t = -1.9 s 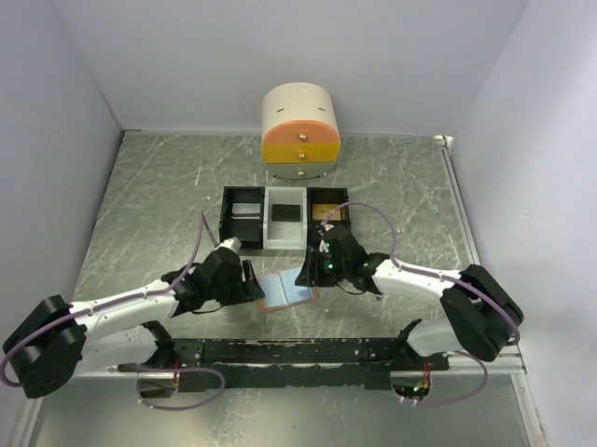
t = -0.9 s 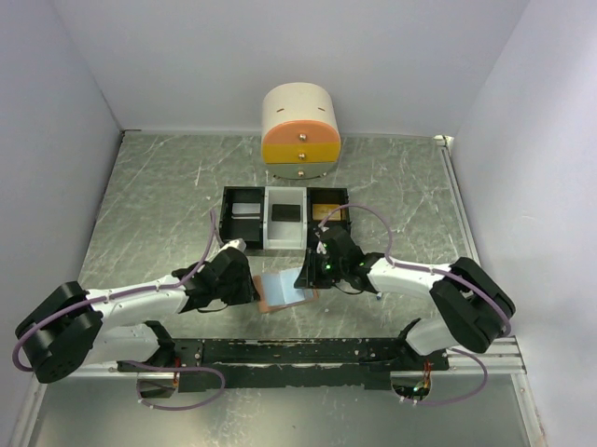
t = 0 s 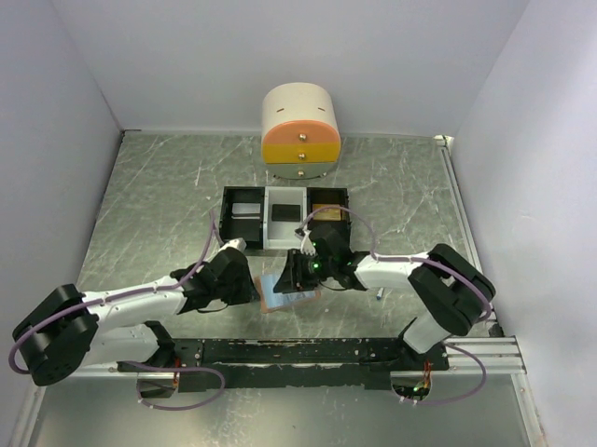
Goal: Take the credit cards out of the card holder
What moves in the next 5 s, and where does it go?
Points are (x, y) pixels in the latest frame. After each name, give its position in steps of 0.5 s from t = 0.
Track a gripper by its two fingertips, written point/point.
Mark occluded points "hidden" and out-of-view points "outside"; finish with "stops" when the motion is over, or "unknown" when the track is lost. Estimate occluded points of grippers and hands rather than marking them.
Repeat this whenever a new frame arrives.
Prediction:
silver credit card: (300, 289) (300, 289) (300, 289) (299, 288) (297, 287) (295, 286) (293, 286) hidden (278, 291) stops
robot's left gripper: (255, 297)/(259, 296) (252, 289)/(261, 287) (245, 293)/(266, 289) (252, 295)/(268, 293) (255, 295)/(264, 294) (256, 295)/(264, 294) (257, 295)/(264, 295) (257, 295)/(264, 294) (253, 289)/(263, 288) (260, 287)/(274, 285) (278, 280)/(287, 279)
robot's right gripper: (274, 290)/(281, 291) (267, 287)/(276, 287) (288, 275)/(302, 276) (293, 280)/(307, 280) (292, 281)/(303, 281) (290, 279)/(300, 280) (283, 278)/(292, 279) (278, 283)/(288, 285) (273, 284)/(284, 285) (281, 276)/(290, 277) (282, 284)/(290, 285)

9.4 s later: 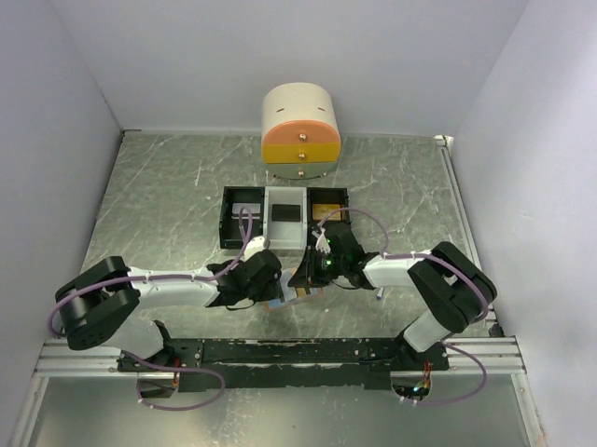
silver credit card: (285, 287) (285, 287) (285, 286) (285, 286) (291, 280) (292, 272) (282, 284) (278, 262) (274, 239) (250, 221) hidden
robot's left gripper: (276, 292)/(279, 292) (274, 293)/(276, 293) (272, 294)/(275, 293) (272, 294)/(275, 293) (269, 294)/(272, 294) (266, 293)/(271, 293) (262, 288)/(270, 287) (243, 290)/(267, 286) (213, 268)/(239, 259) (168, 247)/(195, 233) (158, 237)/(186, 224)
robot's right gripper: (288, 284)/(291, 285) (287, 287)/(289, 287) (289, 284)/(290, 284) (288, 284)/(290, 285) (292, 279)/(293, 279) (292, 273)/(293, 273) (283, 285)/(284, 285) (281, 272)/(282, 271) (281, 247)/(282, 247) (252, 224)/(253, 223) (242, 213)/(242, 211)

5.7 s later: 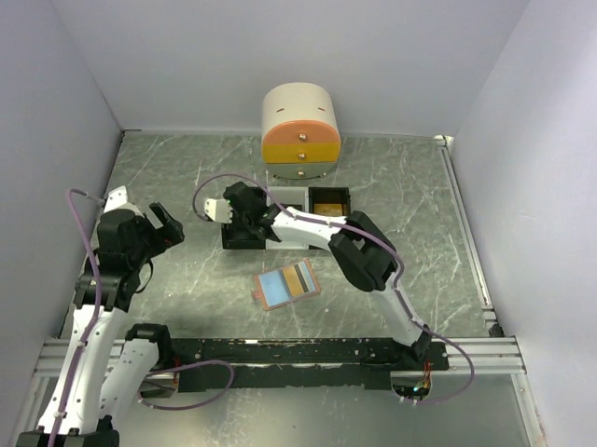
robot's left gripper: (151, 238)/(180, 225) (149, 239)/(178, 224) (150, 239)/(178, 225) (151, 239)/(179, 225) (151, 239)/(180, 225) (152, 239)/(180, 225) (153, 239)/(181, 225) (170, 236)/(197, 227) (208, 248)/(227, 243) (244, 263)/(263, 263) (267, 277)/(287, 277)
robot's right gripper: (249, 210)/(249, 208) (249, 210)/(249, 206) (247, 218)/(248, 204) (247, 219)/(248, 203) (248, 215)/(251, 201) (251, 222)/(254, 206) (250, 213)/(258, 195) (290, 224)/(305, 217) (295, 263)/(314, 258) (299, 271)/(320, 268) (305, 273)/(316, 272)

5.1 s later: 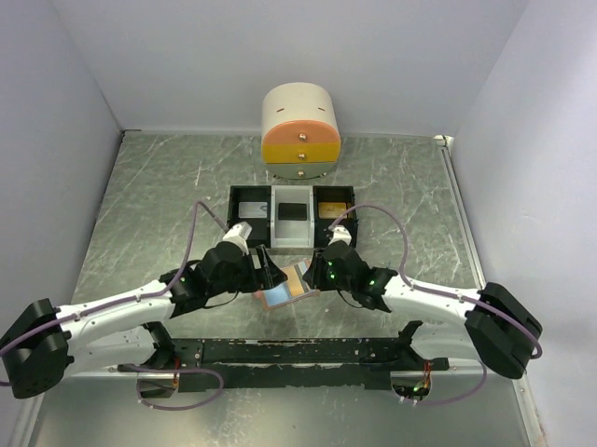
robot's left gripper: (266, 279)/(286, 277) (268, 285)/(287, 282) (272, 285)/(288, 282) (273, 288)/(287, 285) (276, 288)/(290, 285) (278, 289)/(290, 286) (277, 292)/(285, 290) (281, 291)/(284, 290) (282, 291)/(282, 291) (281, 291)/(281, 291) (277, 292)/(286, 289)
robot's right gripper: (304, 276)/(312, 276) (301, 279)/(309, 278) (300, 280)/(307, 279) (298, 284)/(303, 284) (301, 274)/(307, 274) (299, 283)/(304, 283) (297, 286)/(302, 286) (298, 286)/(302, 286) (300, 281)/(305, 281) (294, 282)/(300, 282) (294, 280)/(300, 280)

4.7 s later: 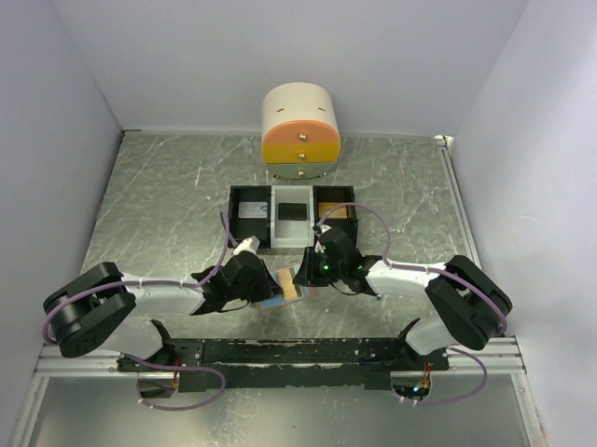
robot's left gripper: (279, 291)/(282, 291) (279, 292)/(287, 288) (280, 291)/(286, 289) (282, 291)/(286, 289) (279, 291)/(284, 288) (279, 291)/(284, 288) (280, 290)/(284, 288) (281, 289)/(281, 289) (276, 290)/(276, 290) (270, 292)/(270, 292) (269, 292)/(270, 292)

